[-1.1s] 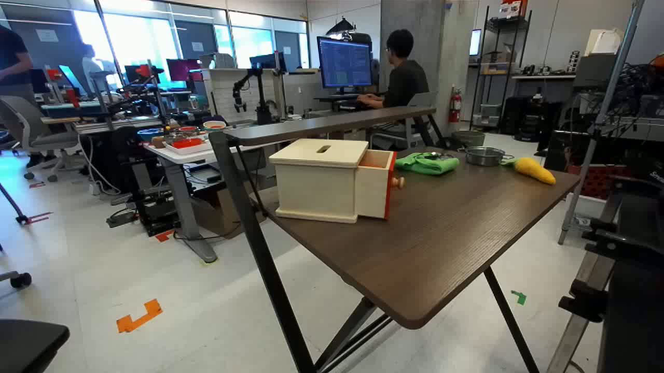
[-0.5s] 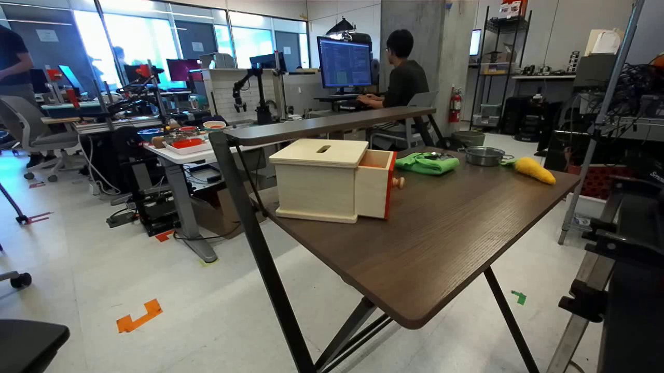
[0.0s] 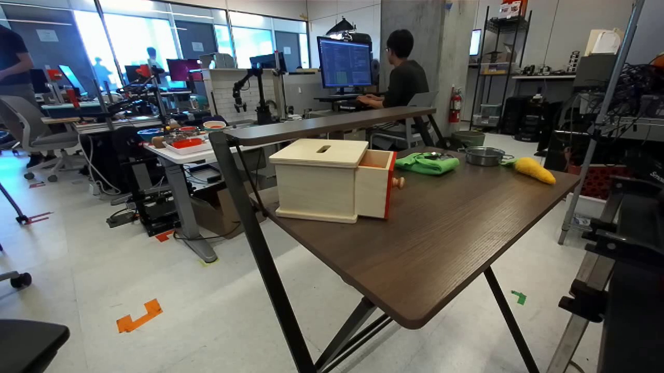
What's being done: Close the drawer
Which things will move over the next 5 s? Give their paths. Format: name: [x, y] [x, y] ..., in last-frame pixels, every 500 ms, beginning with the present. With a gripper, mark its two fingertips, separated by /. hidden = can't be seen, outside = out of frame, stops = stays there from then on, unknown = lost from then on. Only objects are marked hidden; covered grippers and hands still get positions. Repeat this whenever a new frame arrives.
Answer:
red-fronted wooden drawer: [362, 184] [362, 184] [362, 184] [362, 184] [362, 184] [362, 184] [360, 184] [353, 183] [344, 182] [332, 180] [329, 180]
gripper: outside outside [497, 63]/[500, 67] [450, 117]/[462, 127] [434, 150]/[441, 163] [425, 167]/[427, 183] [408, 167]/[406, 185] [399, 164]/[393, 182] [390, 162]/[382, 180] [377, 159]/[367, 177] [373, 153]/[363, 174]

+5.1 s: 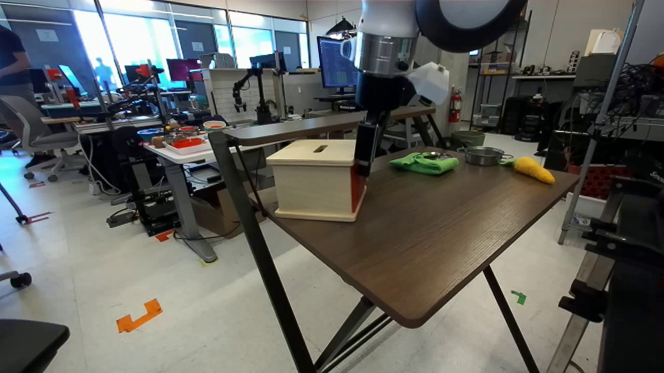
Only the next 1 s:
gripper: [373, 152]/[364, 173] [379, 154]/[369, 177] [391, 148]/[380, 170]

